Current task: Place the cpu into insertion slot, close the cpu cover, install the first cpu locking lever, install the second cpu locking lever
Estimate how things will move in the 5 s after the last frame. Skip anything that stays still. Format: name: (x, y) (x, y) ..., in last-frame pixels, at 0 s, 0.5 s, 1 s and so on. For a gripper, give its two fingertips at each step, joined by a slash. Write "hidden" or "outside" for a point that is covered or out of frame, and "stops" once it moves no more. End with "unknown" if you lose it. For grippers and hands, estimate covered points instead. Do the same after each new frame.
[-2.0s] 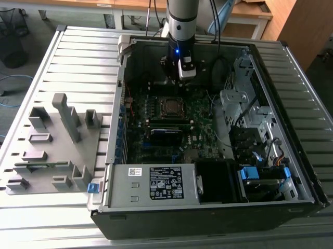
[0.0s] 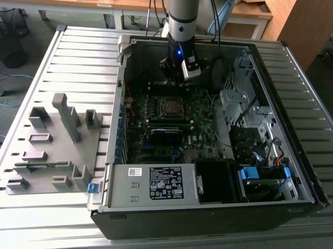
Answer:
black robot gripper: (174, 92)/(177, 91) (174, 92)/(177, 91) (174, 92)/(177, 92) (174, 93)/(178, 92) (175, 95)/(178, 94) (175, 96)/(178, 96) (175, 98)/(178, 97) (175, 99)/(178, 98) (175, 100)/(178, 100) (174, 102)/(178, 101) (174, 103)/(177, 103)

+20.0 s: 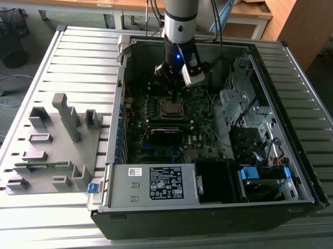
black robot gripper: (172, 103)/(175, 103) (173, 105)/(176, 105) (173, 107)/(176, 106) (173, 108)/(176, 108) stops

